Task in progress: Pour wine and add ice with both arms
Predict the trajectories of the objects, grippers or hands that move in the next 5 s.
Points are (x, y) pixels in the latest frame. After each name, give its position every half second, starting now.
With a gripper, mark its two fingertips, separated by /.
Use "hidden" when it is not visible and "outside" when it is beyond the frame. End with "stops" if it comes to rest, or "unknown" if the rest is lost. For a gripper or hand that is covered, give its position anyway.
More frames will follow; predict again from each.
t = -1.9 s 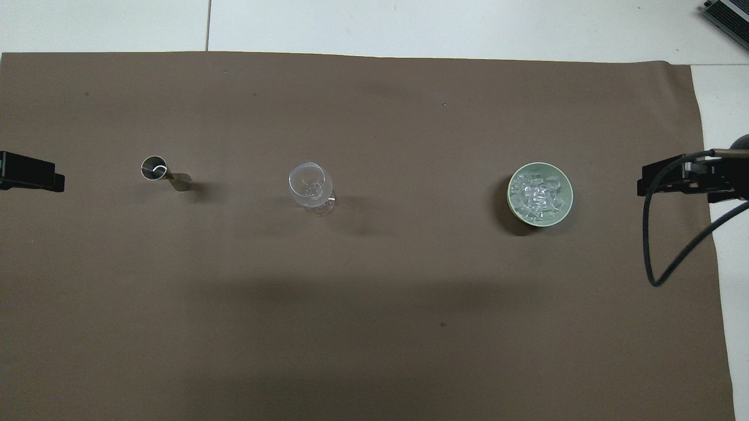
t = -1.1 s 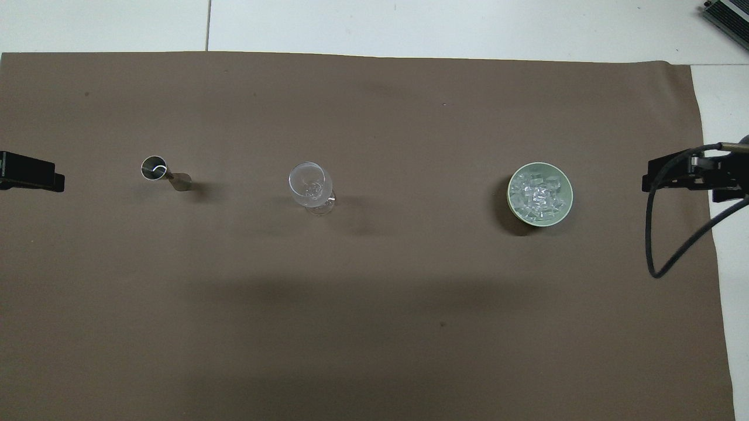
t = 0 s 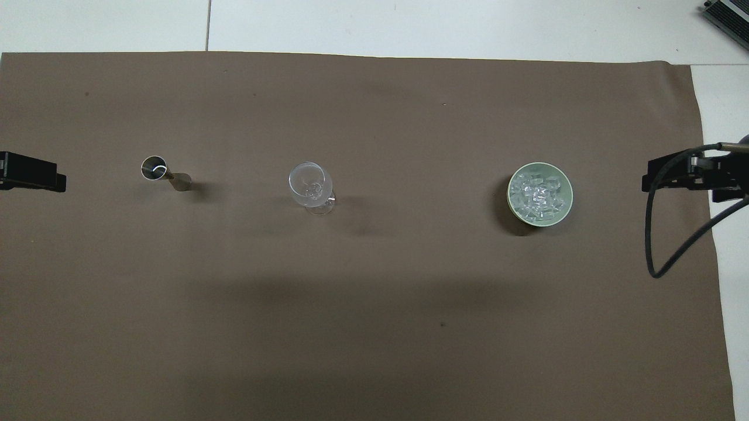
robot's left gripper: (55, 185)/outside (47, 185)/outside (39, 180)/outside (57, 158)/outside (74, 147)/(10, 149) (77, 148)/(15, 142) (64, 157)/(6, 140) (57, 169)/(17, 149) (79, 176)/(58, 151) (95, 183)/(87, 149) (124, 196)/(124, 160)

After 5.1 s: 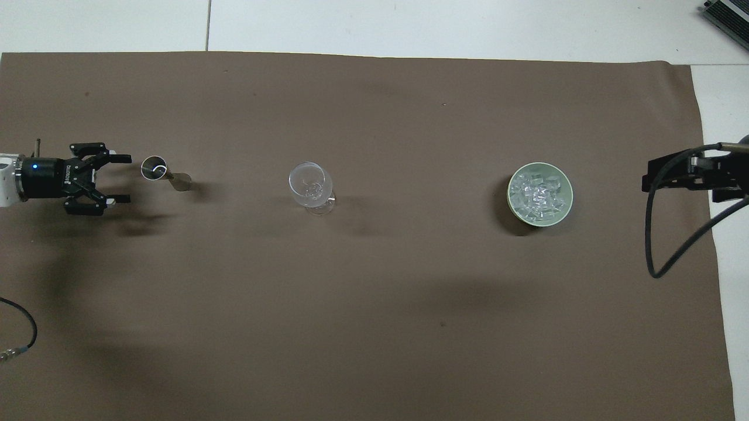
metal jigger: (165, 174) (165, 174) (165, 174) (165, 174) (165, 174) (165, 172) (170, 167) (179, 156) (198, 157) (235, 166) (247, 166)
robot's left gripper: (127, 198)/(127, 161) (150, 194)/(149, 154) (164, 193)/(161, 154) (170, 192)/(168, 157) (174, 185)/(172, 163) (173, 179)/(173, 169) (180, 174)/(179, 164) (184, 160)/(183, 149) (205, 165)/(206, 154) (243, 174)/(244, 163) (253, 174)/(254, 163)

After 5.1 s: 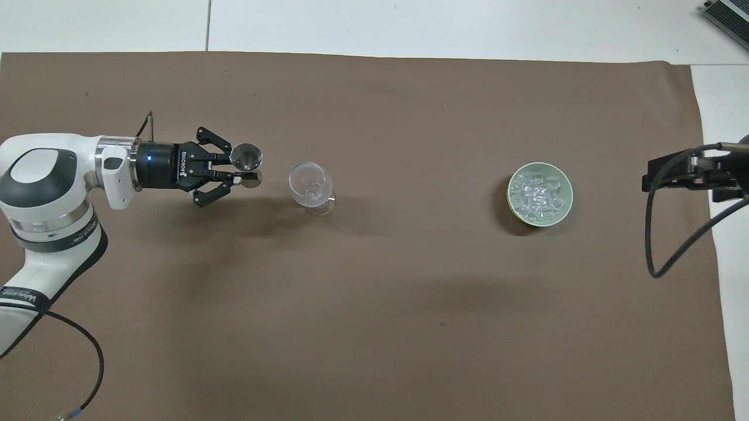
metal jigger: (248, 166) (259, 165) (261, 157) (264, 159) (263, 164) (270, 168) (273, 172) stops
robot's left gripper: (254, 174)/(254, 163) (266, 174)/(265, 163) (266, 166)/(266, 154) (268, 166)/(267, 154) (266, 172)/(265, 161) (269, 176)/(268, 165) (273, 181)/(273, 169) stops

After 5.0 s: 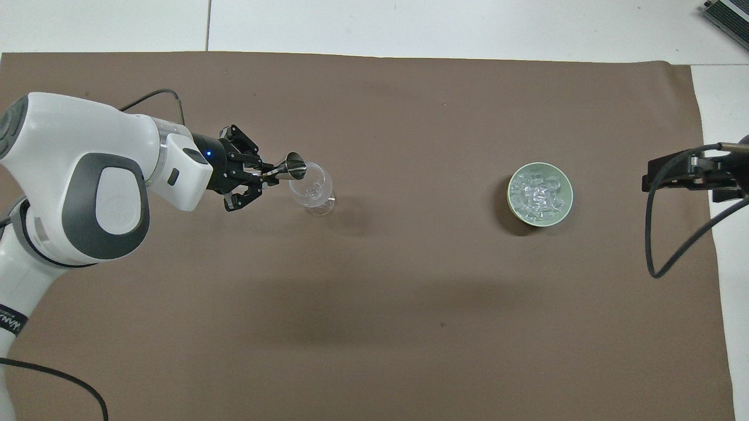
metal jigger: (279, 171) (273, 166) (274, 170) (273, 170) (274, 172) (273, 172) (271, 173) (271, 174) (271, 174) (270, 174) (263, 171)
robot's left gripper: (274, 181)/(273, 170) (268, 175)/(267, 164) (268, 179)/(267, 167) (262, 178)/(262, 167) (263, 180)/(263, 169) (261, 178)/(261, 166) stops

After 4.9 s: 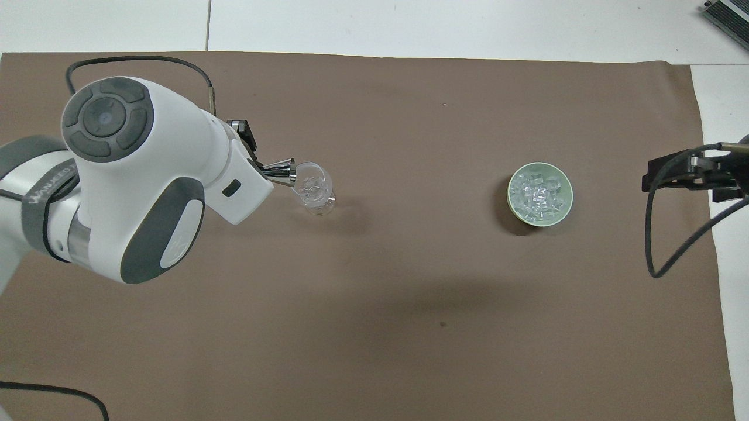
metal jigger: (269, 173) (238, 160) (197, 148) (158, 156) (150, 173) (155, 183) (155, 187) stops
robot's left gripper: (256, 180)/(256, 168) (231, 171)/(230, 159) (192, 160)/(191, 148) (154, 162)/(154, 151) (159, 181)/(158, 171) (166, 190)/(165, 180) (165, 191)/(164, 182) (161, 195)/(159, 186) (162, 197)/(161, 187) (155, 203)/(151, 172) (109, 204)/(106, 173)
robot's right gripper: (712, 193)/(646, 184) (712, 193)/(646, 184) (712, 193)/(646, 184) (712, 193)/(646, 184) (712, 193)/(646, 184) (713, 195)/(646, 186) (714, 196)/(648, 186) (671, 172)/(611, 164) (609, 164)/(558, 160) (570, 178)/(525, 176) (560, 190)/(517, 188)

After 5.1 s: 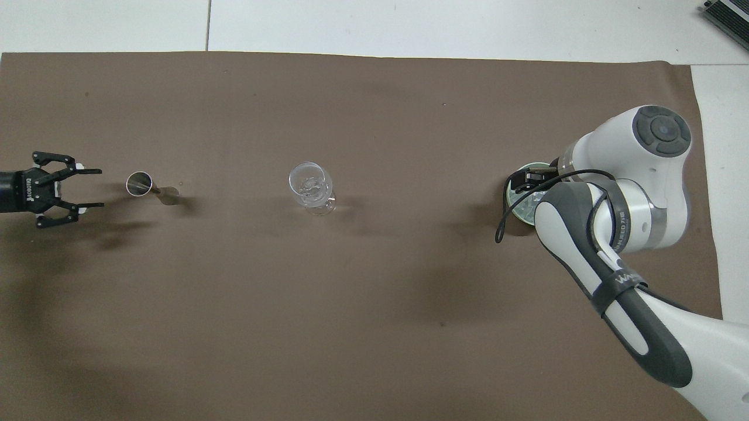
robot's left gripper: (102, 205)/(99, 174) (45, 197)/(48, 163) (33, 191)/(26, 156) (4, 201)/outside (23, 201)/outside (45, 196)/outside (69, 187)/(10, 185) (74, 183)/(10, 181) (77, 179)/(13, 177) (83, 177)/(22, 176) (76, 173)/(14, 171)
robot's right gripper: (559, 192)/(517, 189) (556, 203)/(522, 202) (545, 201)/(535, 201) (547, 198)/(534, 197) (548, 185)/(538, 185) (539, 168)/(528, 167) (432, 162)/(421, 158) (347, 165)/(335, 160) (312, 183)/(301, 179) (312, 186)/(301, 183) (322, 189)/(289, 180)

